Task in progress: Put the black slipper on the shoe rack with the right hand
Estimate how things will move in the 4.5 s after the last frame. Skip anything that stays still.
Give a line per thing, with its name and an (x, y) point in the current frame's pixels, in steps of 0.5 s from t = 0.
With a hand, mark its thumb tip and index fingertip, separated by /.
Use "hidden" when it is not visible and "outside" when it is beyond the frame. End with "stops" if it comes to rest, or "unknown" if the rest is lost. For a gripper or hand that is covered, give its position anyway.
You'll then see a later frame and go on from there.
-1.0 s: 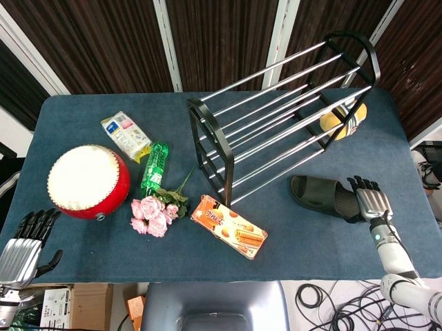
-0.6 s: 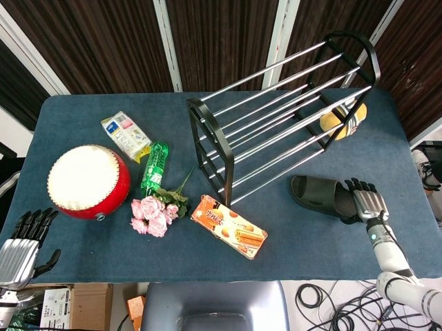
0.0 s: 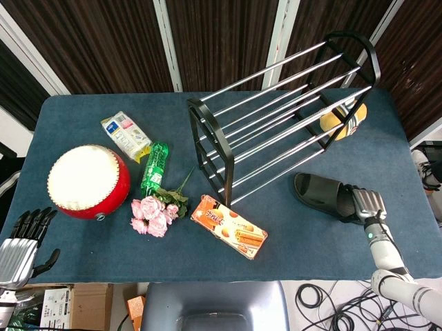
black slipper: (330, 198) (329, 185) (304, 164) (276, 152) (268, 147) (260, 148) stops
right robot hand: (340, 219)/(345, 187) (338, 209)/(346, 179) (309, 187)/(320, 159) (280, 176)/(292, 148) (274, 172)/(285, 143) (272, 172)/(285, 139) (273, 175)/(284, 139) (272, 180)/(285, 146) (274, 186)/(286, 151) (281, 189)/(294, 153)

